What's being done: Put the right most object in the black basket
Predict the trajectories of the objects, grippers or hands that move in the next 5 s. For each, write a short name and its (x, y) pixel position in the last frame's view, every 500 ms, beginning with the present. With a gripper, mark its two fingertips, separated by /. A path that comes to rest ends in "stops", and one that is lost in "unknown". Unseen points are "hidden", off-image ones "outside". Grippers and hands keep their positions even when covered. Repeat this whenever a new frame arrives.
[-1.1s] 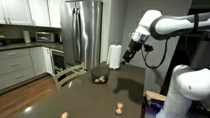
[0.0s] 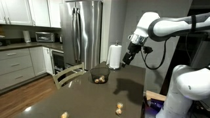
gripper: (128, 65)/(123, 67) (129, 72)/(124, 77) (130, 83)/(126, 90) (129, 92)/(126, 100) (125, 97)/(123, 105) (123, 97)/(121, 105) (121, 98)/(118, 107) (121, 101)/(119, 107) (121, 100)/(119, 106) (123, 98)/(120, 106) (123, 101)/(121, 105)

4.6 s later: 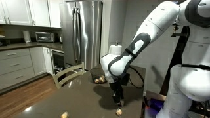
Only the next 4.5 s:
small wrapped orange snack: (121, 103) (122, 103) (121, 99) (115, 87) (109, 79) (104, 73) (99, 67) (99, 67) (96, 78) (95, 80)
gripper: (123, 99)/(121, 106) (123, 102)/(121, 105) (122, 99)/(121, 101) (117, 87)/(115, 88) (109, 72)/(107, 73) (102, 65)/(100, 66) (101, 67)/(99, 67) (101, 67)/(99, 68) (103, 65)/(97, 68) (104, 64)/(96, 67)

